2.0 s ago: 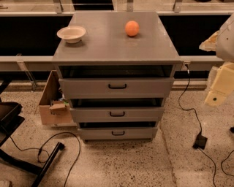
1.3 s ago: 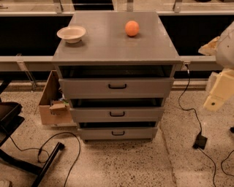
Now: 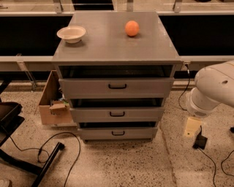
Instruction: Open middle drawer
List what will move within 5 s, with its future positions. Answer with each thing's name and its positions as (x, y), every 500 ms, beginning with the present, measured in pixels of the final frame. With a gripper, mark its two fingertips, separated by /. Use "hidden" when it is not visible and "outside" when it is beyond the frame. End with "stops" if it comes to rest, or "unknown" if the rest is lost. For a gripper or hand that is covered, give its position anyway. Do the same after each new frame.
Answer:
robot gripper: (188, 137)/(185, 130) (181, 138)/(180, 114) (169, 139)/(169, 110) (156, 140)/(155, 111) (150, 139)/(149, 112) (146, 136)/(145, 111) (143, 130)/(142, 107) (141, 131)/(140, 108) (140, 130)/(139, 110) (140, 126)/(140, 115) (142, 121)/(141, 118)

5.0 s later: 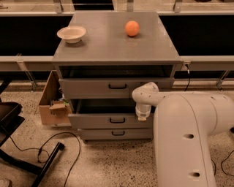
gray drawer with black handle: (117, 114) (117, 116) (117, 117) (117, 116) (117, 115) (117, 116) (117, 117) (118, 121) (118, 124) (118, 125) (118, 127)
robot gripper: (142, 121)/(141, 118) (142, 125)/(141, 118) (142, 126)/(141, 119) (141, 133)/(141, 114) (141, 136)/(140, 112) (140, 138)/(139, 117) (140, 139)/(139, 125) (141, 140)/(140, 131) (142, 142)/(141, 136) (142, 143)/(141, 137) (143, 148)/(143, 142)

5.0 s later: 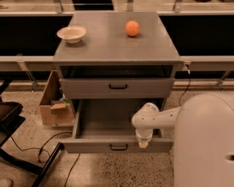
gray drawer with black handle: (118, 127) (118, 128) (118, 129) (118, 131) (118, 132) (118, 134) (118, 134) (118, 136) stops
robot gripper: (143, 148)/(143, 142) (144, 150)/(143, 144) (144, 152)/(144, 147) (145, 154)/(144, 150) (145, 157)/(145, 153) (146, 160)/(146, 156) (147, 161)/(146, 157) (147, 164)/(147, 159) (147, 165)/(147, 160) (147, 168)/(147, 158) (147, 177)/(146, 153)

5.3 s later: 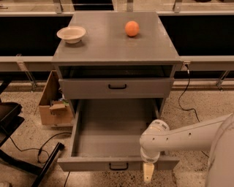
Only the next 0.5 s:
robot gripper: (147, 182)/(146, 149) (154, 175)/(151, 143)

